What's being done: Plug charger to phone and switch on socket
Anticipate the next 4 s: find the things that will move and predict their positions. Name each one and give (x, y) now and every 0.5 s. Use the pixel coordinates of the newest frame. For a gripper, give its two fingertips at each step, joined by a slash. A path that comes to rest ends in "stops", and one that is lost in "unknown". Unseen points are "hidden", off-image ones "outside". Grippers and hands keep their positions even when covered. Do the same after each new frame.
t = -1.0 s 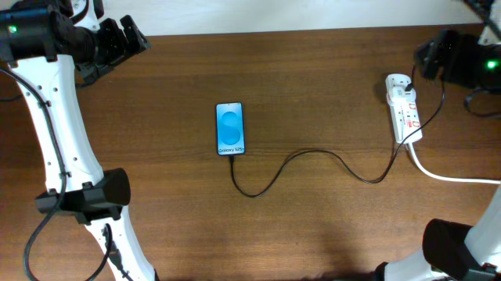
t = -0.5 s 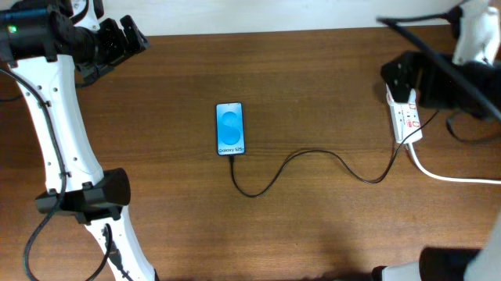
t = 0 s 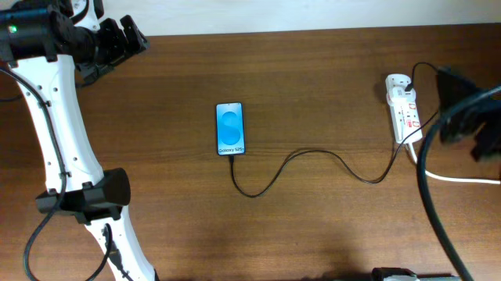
robot's left gripper: (114, 68)/(148, 45) (114, 67)/(148, 45) (114, 68)/(148, 45) (114, 68)/(148, 45) (94, 77)/(134, 59) (124, 146)/(170, 153) (134, 175)/(177, 180) stops
robot's right gripper: (437, 68)/outside (363, 138)/(414, 126) (345, 171)/(387, 161) stops

